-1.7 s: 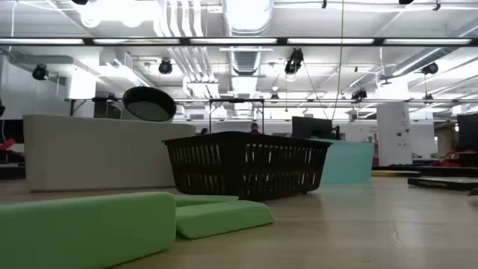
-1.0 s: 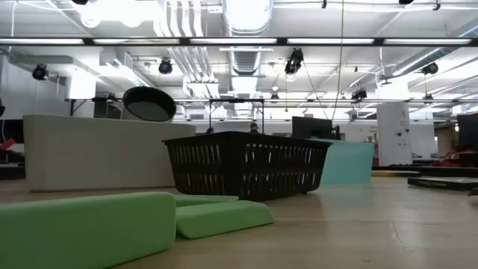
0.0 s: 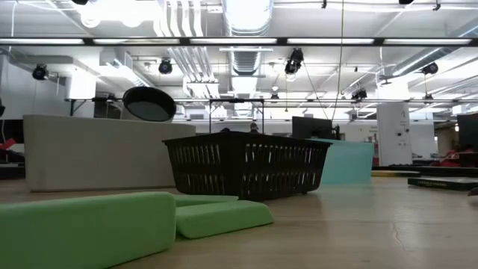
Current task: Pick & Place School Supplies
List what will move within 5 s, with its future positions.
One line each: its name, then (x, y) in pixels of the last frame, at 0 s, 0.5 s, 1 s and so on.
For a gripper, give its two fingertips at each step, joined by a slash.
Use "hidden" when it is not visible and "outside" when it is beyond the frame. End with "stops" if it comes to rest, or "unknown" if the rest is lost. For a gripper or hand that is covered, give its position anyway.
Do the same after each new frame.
black robot gripper: outside outside outside outside (73, 15)/(80, 12) (65, 25)/(74, 19) (58, 13)/(70, 11) (56, 23)/(66, 17) (35, 31)/(49, 27) (3, 37)/(22, 37) outside

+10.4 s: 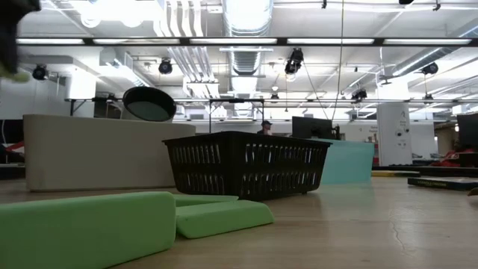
can opener with pale yellow-green handles: (4, 74) (72, 71) (104, 92) hidden hidden hidden hidden hidden hidden hidden hidden
black robot gripper: (13, 74)/(16, 70) (99, 75)/(101, 71) (135, 97)/(137, 93) (143, 142)/(146, 137) (149, 164)/(151, 159) (146, 176)/(148, 171) (140, 168)/(150, 161) (134, 128)/(145, 123) (129, 92)/(140, 86) outside outside

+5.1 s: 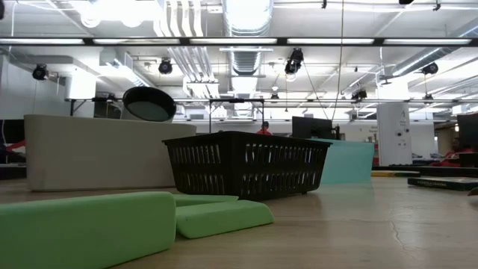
can opener with pale yellow-green handles: hidden hidden hidden hidden hidden hidden hidden (16, 80) (61, 77) (101, 92) (116, 120)
black robot gripper: outside outside outside outside outside outside outside (50, 80)/(54, 75) (93, 76)/(97, 72) (128, 91)/(131, 87) (136, 121)/(140, 117)

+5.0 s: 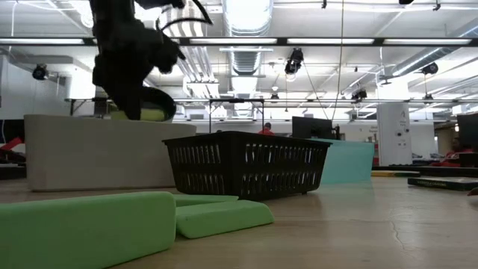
black robot gripper: (136, 121)/(140, 117) (141, 171)/(145, 166) (142, 162)/(150, 156) (157, 98)/(165, 89) (176, 19)/(181, 6) outside outside outside outside outside outside

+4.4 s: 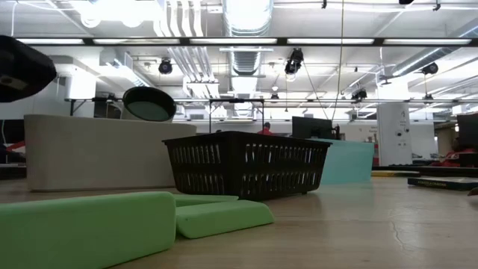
green eraser: hidden hidden hidden hidden hidden hidden (75, 13) (166, 17) (223, 33) hidden hidden
black robot gripper: outside outside outside outside outside outside (42, 9)/(69, 6) (148, 12)/(155, 16) (215, 28)/(206, 41) (230, 64)/(218, 75) (237, 104)/(224, 110)

